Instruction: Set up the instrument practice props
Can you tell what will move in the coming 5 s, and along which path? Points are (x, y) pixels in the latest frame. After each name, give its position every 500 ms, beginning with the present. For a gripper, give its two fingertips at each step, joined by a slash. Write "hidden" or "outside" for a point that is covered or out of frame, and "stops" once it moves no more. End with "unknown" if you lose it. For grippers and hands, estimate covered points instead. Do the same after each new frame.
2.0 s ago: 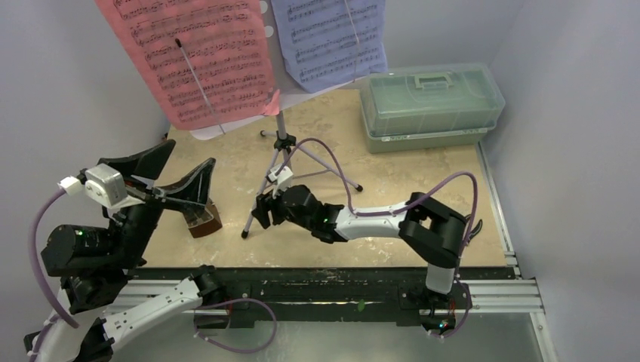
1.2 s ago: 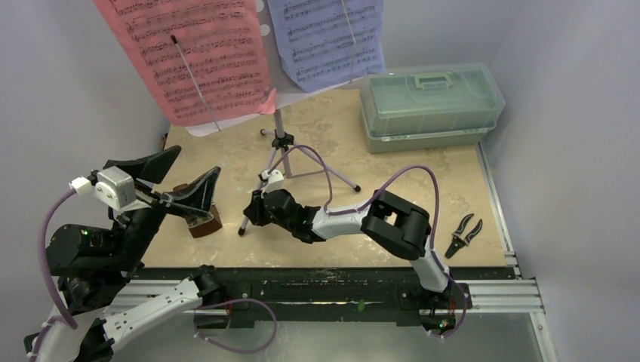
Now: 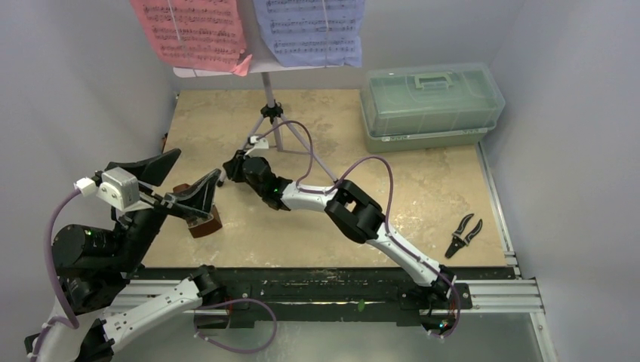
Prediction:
brown wooden metronome: (199, 213) (199, 213) (199, 213) (199, 213) (219, 210) (304, 189) (320, 199) (325, 198) stops
clear metronome cover: (196, 208) (196, 208) (196, 208) hidden (220, 207) (314, 186) (329, 196) (335, 195) hidden hidden hidden
robot's left gripper: (181, 148)/(219, 167) (176, 146)/(215, 165) (144, 141)/(184, 157) (138, 146)/(174, 160) (162, 145)/(198, 157) (248, 156)/(284, 165) (287, 198)/(315, 209) (303, 209)/(324, 223) (307, 211)/(325, 224) stops
robot's right gripper: (226, 163)/(231, 163) (227, 168)/(247, 162) (189, 191)/(214, 177) (176, 200)/(204, 184) (206, 198)/(224, 185) (307, 173)/(321, 168) (329, 182)/(338, 179) stops

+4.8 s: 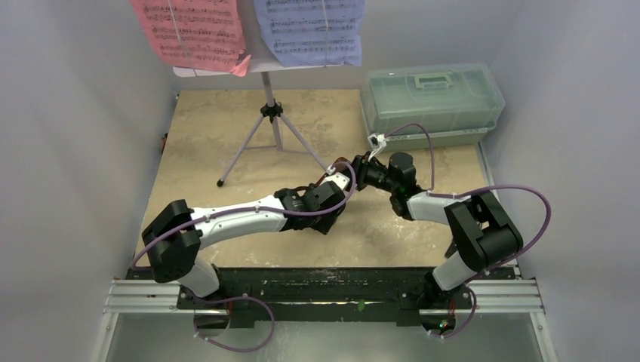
brown wooden metronome: (326, 196) (325, 201) (321, 210) (314, 220) (313, 220) (313, 220) (313, 220) (308, 222) (305, 214) (301, 206) (302, 203)
clear metronome cover: hidden hidden (329, 205) (318, 216) (317, 218) (317, 218) (317, 218) (308, 219) (300, 212) hidden hidden
robot's left gripper: (310, 212)/(325, 221) (315, 209)/(325, 215) (289, 172)/(311, 180) (261, 179)/(291, 179) (263, 184)/(293, 182) (289, 188)/(321, 184) (295, 208)/(324, 198) (295, 208)/(310, 204) (298, 191)/(314, 198) (288, 182)/(300, 196) (296, 186)/(307, 202)
robot's right gripper: (327, 179)/(335, 175) (328, 181)/(336, 178) (317, 194)/(330, 186) (303, 210)/(319, 198) (302, 212)/(325, 191) (332, 206)/(358, 186) (335, 205)/(362, 188) (336, 206)/(362, 190) (334, 201)/(353, 190) (316, 216)/(322, 210) (311, 207)/(317, 202)

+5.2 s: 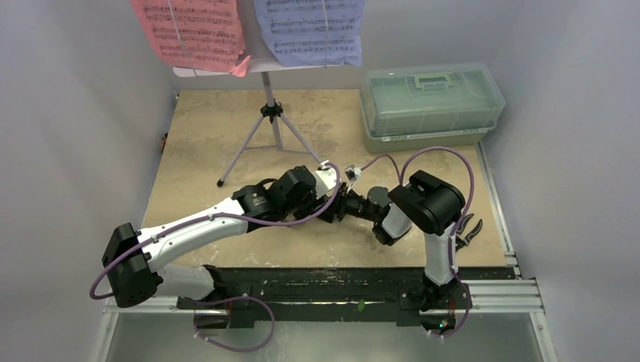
brown wooden metronome: (304, 203) (304, 203) (300, 201) (298, 202) (296, 202) (290, 200) (289, 197) (289, 196) (289, 196) (288, 198) (301, 204)
clear metronome cover: hidden hidden hidden hidden hidden (287, 197) (287, 194) (287, 192) (286, 192) (284, 195) (307, 201)
robot's left gripper: (296, 186)/(307, 202) (296, 186)/(307, 201) (293, 182)/(306, 196) (289, 177)/(304, 190) (288, 185)/(303, 196) (276, 185)/(294, 186) (270, 183)/(297, 173) (251, 166)/(281, 154) (223, 164)/(254, 148) (228, 167)/(260, 154) (268, 174)/(300, 171)
robot's right gripper: (308, 210)/(314, 205) (303, 213)/(306, 210) (305, 208)/(305, 208) (310, 199)/(310, 199) (312, 206)/(313, 206) (318, 188)/(328, 186) (305, 209)/(323, 195) (288, 194)/(313, 181) (271, 193)/(298, 180) (280, 192)/(294, 182) (299, 200)/(308, 186)

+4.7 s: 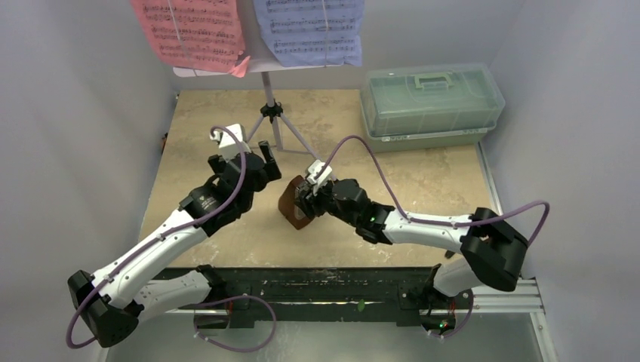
brown wooden metronome: (297, 203) (304, 205) (308, 213) (310, 219) (311, 221) (310, 222) (310, 222) (310, 222) (315, 218) (320, 217) (321, 218)
clear metronome cover: (302, 201) (312, 202) (316, 209) (318, 214) (318, 216) (316, 218) (317, 218) (318, 218) (324, 214) stops
robot's left gripper: (239, 168)/(272, 159) (271, 175)/(302, 173) (284, 182)/(304, 207) (301, 194)/(309, 227) (305, 197)/(312, 223) (303, 198)/(312, 226) (305, 200)/(312, 225) (306, 200)/(313, 225) (309, 200)/(315, 224) (306, 215)/(306, 216) (307, 202)/(312, 234)
robot's right gripper: (295, 198)/(306, 186) (301, 201)/(309, 186) (311, 208)/(315, 193) (310, 218)/(311, 201) (311, 218)/(311, 201) (314, 217)/(318, 191) (316, 220)/(319, 195) (315, 221)/(317, 200) (321, 220)/(323, 204) (326, 214)/(330, 199) (324, 216)/(328, 201)

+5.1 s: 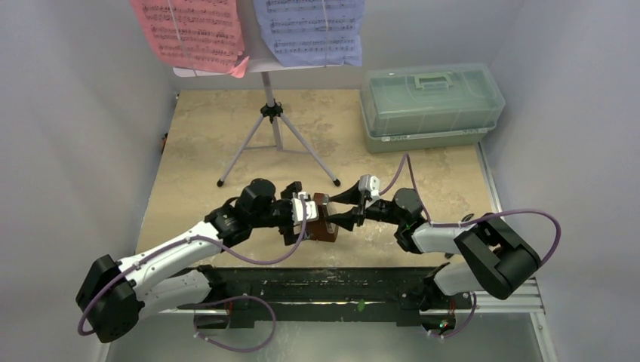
clear metronome cover: (328, 214) (327, 217) (327, 217) (327, 217) (324, 211) (325, 211) (327, 212) (327, 212) (327, 212) (331, 212) (383, 157)
robot's left gripper: (308, 201)/(313, 233) (320, 208)/(321, 230) (319, 207)/(321, 229) (319, 208)/(321, 230) (315, 200)/(318, 222) (315, 201)/(318, 223) stops
robot's right gripper: (324, 217)/(327, 201) (324, 222)/(325, 206) (323, 227)/(325, 202) (324, 226)/(328, 202) (329, 212)/(329, 211) (328, 222)/(333, 194) (323, 226)/(327, 202) (320, 221)/(321, 198) (321, 219)/(321, 199) (327, 217)/(329, 198) (378, 145)/(396, 149)

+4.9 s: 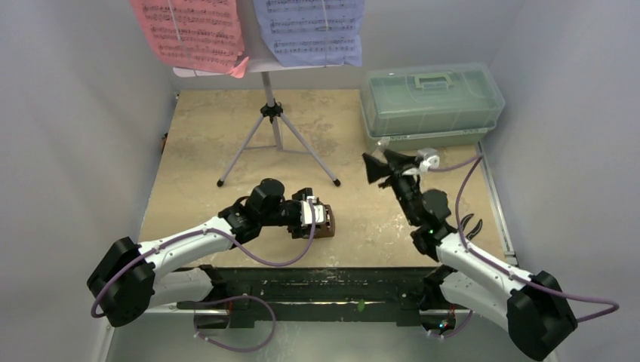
clear metronome cover: (379, 152) (397, 176) (405, 187) stops
robot's right gripper: (364, 154)/(381, 149) (408, 174)/(421, 186) (419, 172)/(429, 190) (368, 168)/(390, 166) (338, 216)/(345, 190) (331, 218)/(333, 199) (325, 224)/(325, 211) (323, 222)/(323, 213) (323, 221)/(322, 213) (323, 223)/(323, 208) (326, 222)/(326, 212)

